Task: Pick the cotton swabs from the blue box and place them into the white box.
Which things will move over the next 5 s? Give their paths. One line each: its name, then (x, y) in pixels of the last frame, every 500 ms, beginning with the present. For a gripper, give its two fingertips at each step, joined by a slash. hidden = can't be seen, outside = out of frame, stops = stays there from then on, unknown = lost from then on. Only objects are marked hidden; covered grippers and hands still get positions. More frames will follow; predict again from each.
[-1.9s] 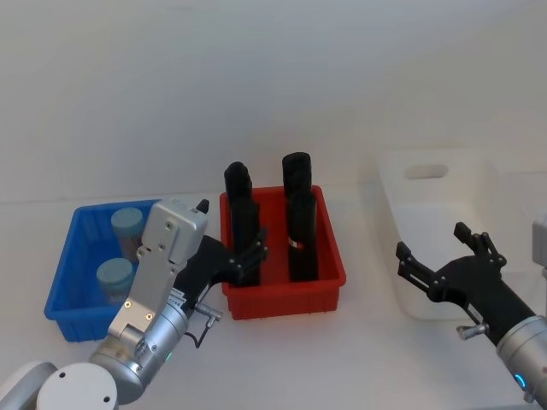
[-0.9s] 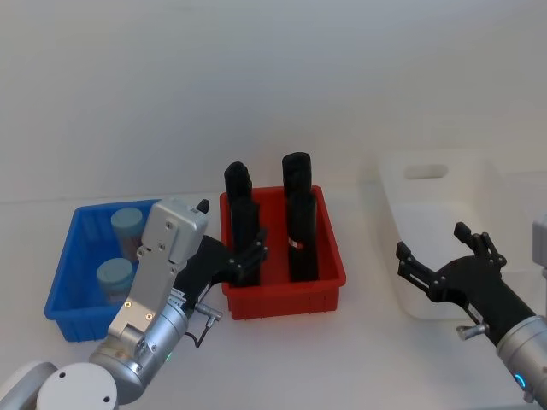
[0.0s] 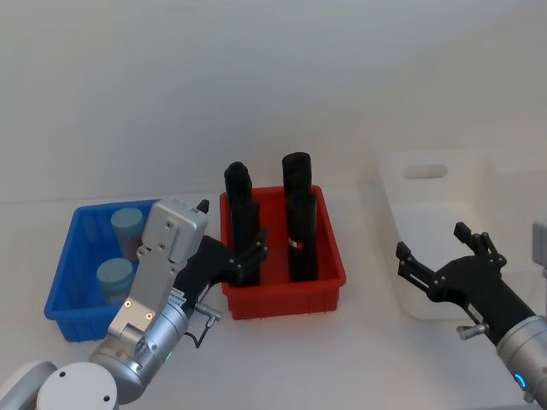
cotton swab jar with blue lid: (118, 281) (118, 281) (118, 281) (118, 281) (118, 281) (118, 281) (118, 281) (121, 280) (127, 268) (142, 243) (171, 226)
robot's left gripper: (204, 208)/(260, 234) (188, 215)/(242, 237) (150, 219)/(203, 235) (121, 233)/(172, 243) (99, 247)/(150, 253) (90, 257)/(140, 261) (94, 262)/(138, 265) (102, 266)/(134, 267) (106, 246)/(139, 249) (122, 210)/(155, 218) (156, 191)/(188, 204)

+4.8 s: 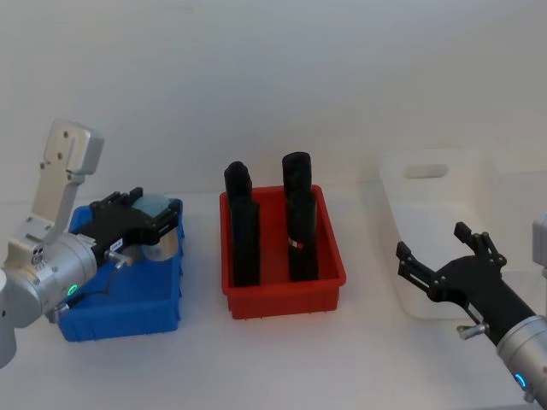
cotton swab jar with blue lid: (156, 228) (194, 222) (231, 229) (238, 231) (245, 233) stops
robot's left gripper: (141, 196)/(174, 208) (184, 188)/(215, 205) (223, 192)/(251, 212) (235, 194)/(263, 216) (239, 195)/(266, 217) stops
robot's right gripper: (400, 248)/(456, 228) (400, 248)/(456, 228) (400, 248)/(456, 228) (399, 248)/(455, 228) (381, 252)/(433, 226) (329, 266)/(376, 231) (282, 276)/(326, 235) (256, 284)/(301, 242) (246, 278)/(293, 239) (233, 274)/(282, 237) (226, 269)/(275, 233)

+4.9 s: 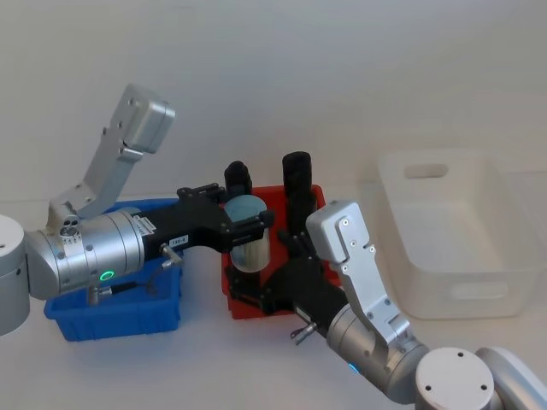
cotton swab jar with blue lid: (247, 233) (247, 233) (244, 232) (247, 232) (272, 231) (318, 233) (371, 228) (410, 214) (434, 208) (432, 253) (460, 275)
robot's right gripper: (227, 270)/(276, 234) (225, 261)/(265, 231) (225, 255)/(256, 231) (228, 254)/(259, 230) (252, 252)/(285, 231) (298, 251)/(333, 233) (351, 246)/(387, 231) (390, 228)/(425, 216) (417, 218)/(450, 208) (420, 224)/(458, 213) (414, 223)/(465, 209)

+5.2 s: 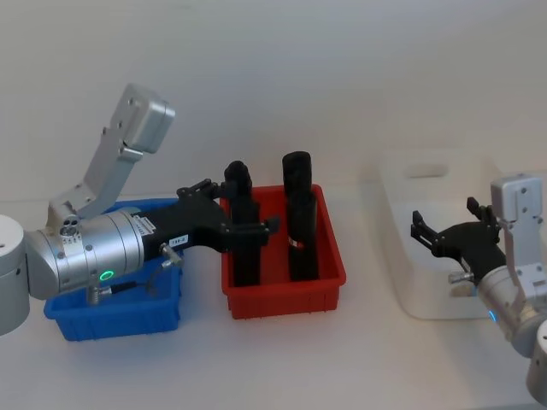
robot's left gripper: (233, 190)/(274, 224) (233, 190)/(274, 224) (229, 193)/(273, 227) (221, 197)/(269, 229) (211, 203)/(264, 232) (205, 208)/(260, 234) stops
robot's right gripper: (416, 215)/(467, 201) (422, 197)/(477, 182) (419, 210)/(474, 194) (408, 234)/(463, 216) (400, 248)/(456, 228) (400, 248)/(456, 228) (400, 248)/(456, 228) (400, 248)/(456, 228) (390, 243)/(442, 222) (360, 236)/(406, 213) (328, 231)/(368, 206)

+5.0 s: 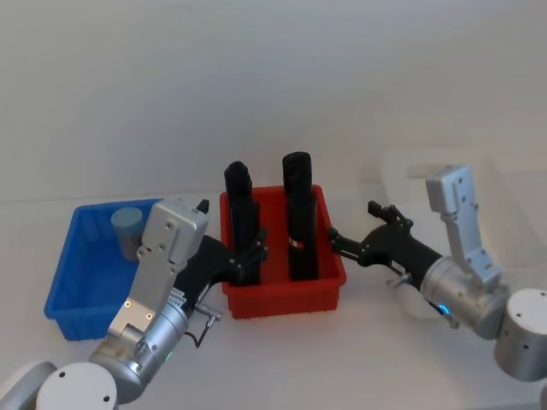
black garbage bag roll: (302, 237) (302, 237) (302, 237) (302, 237) (302, 234) (305, 220) (314, 195) (342, 179) (391, 167) (440, 167) (444, 202)
robot's right gripper: (328, 231)/(368, 206) (304, 232)/(341, 206) (288, 230)/(323, 204) (276, 226)/(307, 201) (278, 218)/(296, 203) (285, 194)/(301, 182) (296, 170)/(311, 161) (321, 151)/(338, 142) (377, 138)/(396, 131) (432, 136)/(452, 130) (437, 146)/(475, 136)

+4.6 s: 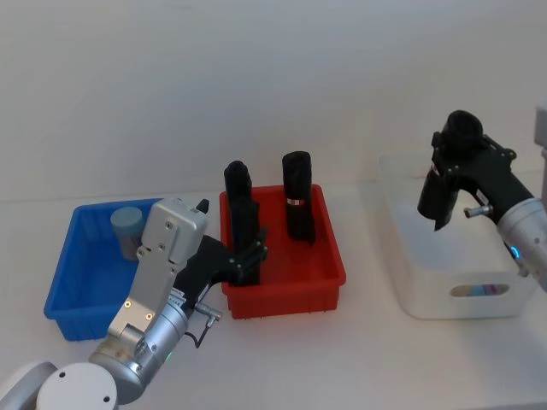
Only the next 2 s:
black garbage bag roll: (450, 167) (442, 211) (438, 238) stops
robot's right gripper: (438, 138)/(458, 132) (436, 148)/(478, 137) (433, 150)/(486, 135) (433, 149)/(486, 134) unknown

